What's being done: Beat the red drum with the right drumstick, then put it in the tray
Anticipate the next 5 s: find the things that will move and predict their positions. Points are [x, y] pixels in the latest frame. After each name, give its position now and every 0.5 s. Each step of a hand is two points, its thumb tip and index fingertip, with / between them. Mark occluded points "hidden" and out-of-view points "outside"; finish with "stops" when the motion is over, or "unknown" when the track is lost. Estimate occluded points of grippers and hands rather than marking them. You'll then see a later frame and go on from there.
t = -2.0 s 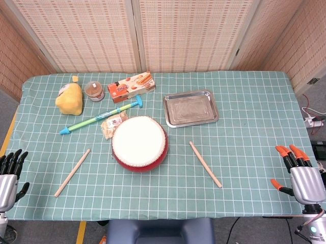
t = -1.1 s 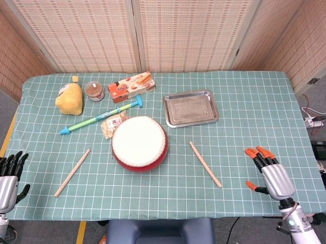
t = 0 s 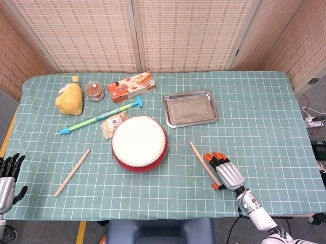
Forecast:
wooden drumstick: [206, 165] [210, 161] [215, 154] [215, 152] [215, 151] [215, 151] [212, 147] [209, 141] [208, 138] [208, 139] [209, 141]
right robot hand: [213, 185]/[204, 156] [225, 175]/[219, 146] [225, 161]/[221, 139] [213, 155]/[209, 141] [206, 151]/[204, 142] [205, 151]/[203, 143] [203, 148]/[201, 142] [206, 141]/[204, 136] [210, 137]/[207, 132] [209, 137]/[204, 134] [207, 142]/[200, 140]

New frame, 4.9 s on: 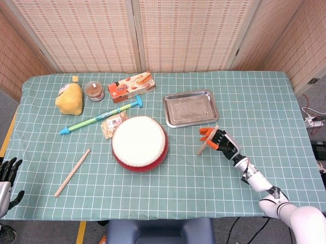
wooden drumstick: [208, 141] [215, 142] [212, 144] [208, 142] [200, 144] [202, 143] [197, 140] [179, 131] [169, 129] [166, 126] [165, 122]
right robot hand: [208, 141]/[201, 139] [205, 145]/[199, 143] [197, 152]/[193, 150] [191, 155]/[189, 151] [186, 156]/[194, 157] [192, 149]/[196, 155] [192, 143]/[193, 151] [179, 133]/[182, 136] [171, 127]/[174, 129] [170, 126]/[173, 127] [168, 124]/[172, 125]

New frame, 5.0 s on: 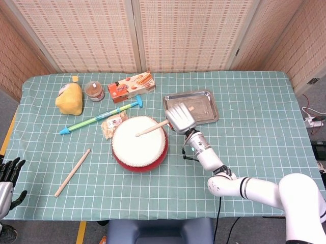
wooden drumstick: [165, 122] [166, 123] [170, 126] [167, 121] [167, 121] [166, 121] [166, 122] [175, 116] [195, 109] stops
left robot hand: [26, 191]/[24, 160] [26, 192]/[24, 161] [25, 191]/[24, 161] [26, 190]/[25, 159] [27, 189]/[27, 159] [28, 190]/[27, 159] [27, 190]/[26, 160] [27, 191]/[26, 160] [25, 192]/[24, 161] [22, 194]/[20, 163] [19, 194]/[18, 163]
right robot hand: [168, 124]/[172, 125] [169, 125]/[173, 125] [173, 127]/[176, 128] [171, 123]/[174, 124] [170, 123]/[174, 123] [170, 123]/[174, 124] [170, 123]/[173, 124] [179, 117]/[183, 118] [198, 111]/[201, 113] stops

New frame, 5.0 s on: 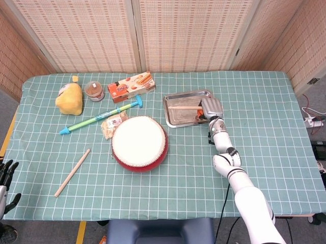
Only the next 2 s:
wooden drumstick: [195, 108] [195, 103] [197, 100] [202, 115] [203, 119]
left robot hand: [19, 194]/[18, 163] [21, 193]/[19, 162] [20, 192]/[18, 161] [21, 189]/[18, 158] [24, 188]/[23, 157]
right robot hand: [198, 111]/[202, 110] [198, 116]/[200, 91] [198, 111]/[197, 86] [211, 117]/[208, 95] [274, 169]/[278, 137]

